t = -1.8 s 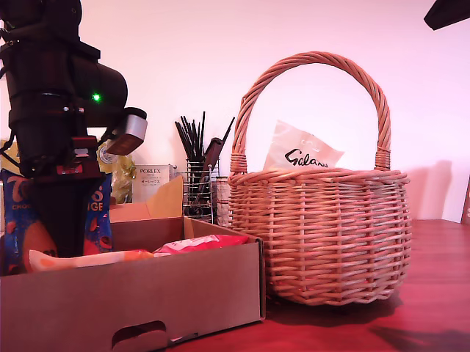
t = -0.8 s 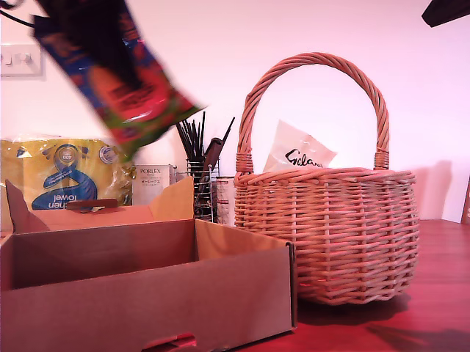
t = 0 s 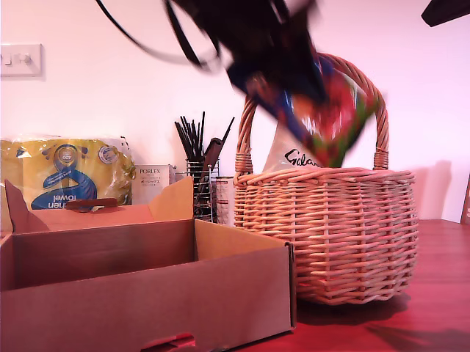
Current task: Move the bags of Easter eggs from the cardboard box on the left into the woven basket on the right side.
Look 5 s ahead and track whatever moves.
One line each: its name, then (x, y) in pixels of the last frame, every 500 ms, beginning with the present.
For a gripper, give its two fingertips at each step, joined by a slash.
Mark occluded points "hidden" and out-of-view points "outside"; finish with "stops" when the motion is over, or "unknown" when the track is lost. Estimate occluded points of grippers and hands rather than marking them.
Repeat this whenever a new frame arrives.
blue Terry's mini eggs bag: (307, 105) (307, 131) (342, 172) (351, 175) stops
cardboard box: (141, 279) (141, 279) (141, 279) (141, 279) (141, 279) (141, 279) (141, 279) (139, 278) (135, 275) (131, 272) (129, 271)
left gripper: (323, 103)/(317, 100) (325, 136)/(319, 131) (343, 125)/(317, 132) (324, 80)/(309, 84) (243, 111)/(234, 114) (167, 165)/(161, 167) (177, 237)/(166, 237) (181, 281)/(168, 278) (176, 282)/(164, 276) (170, 282)/(161, 275) (177, 260)/(159, 250)
right gripper: (422, 16)/(430, 26) (422, 17)/(431, 26) (422, 17)/(431, 26) (424, 18)/(432, 28) (423, 18)/(432, 28) (423, 18)/(432, 28) (422, 17)/(431, 27) (420, 16)/(429, 27) (415, 16)/(424, 27) (410, 16)/(419, 28) (409, 16)/(419, 28)

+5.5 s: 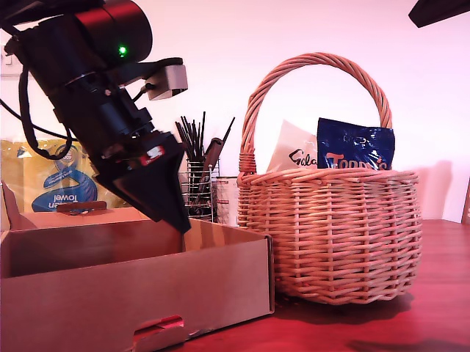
red and white eggs bag: hidden hidden hidden hidden hidden (128, 270) (138, 223) (186, 153) (283, 87) (334, 95) (324, 146)
left gripper: (187, 231)/(158, 221) (190, 232)/(155, 227) (187, 270)/(156, 261) (187, 292)/(161, 281) (185, 292)/(164, 282) (173, 282)/(166, 276) (182, 224)/(176, 221) (224, 143)/(217, 142) (313, 70)/(304, 71) (360, 75)/(348, 77) (347, 125)/(334, 127)

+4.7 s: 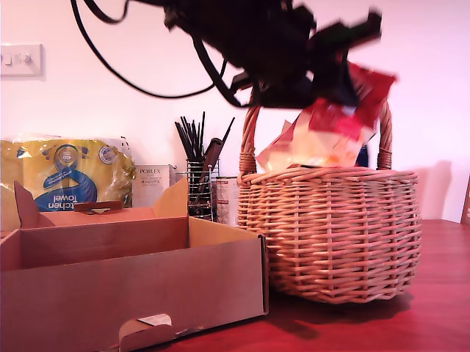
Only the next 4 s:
red and white eggs bag: (330, 128) (319, 158) (334, 183) (339, 191) (344, 197) stops
left gripper: (355, 106)/(342, 109) (342, 137)/(328, 139) (352, 170)/(327, 170) (348, 134)/(320, 138) (323, 102)/(296, 108) (218, 84)/(203, 89) (113, 65)/(109, 69) (80, 28)/(76, 34) (76, 49)/(72, 55)

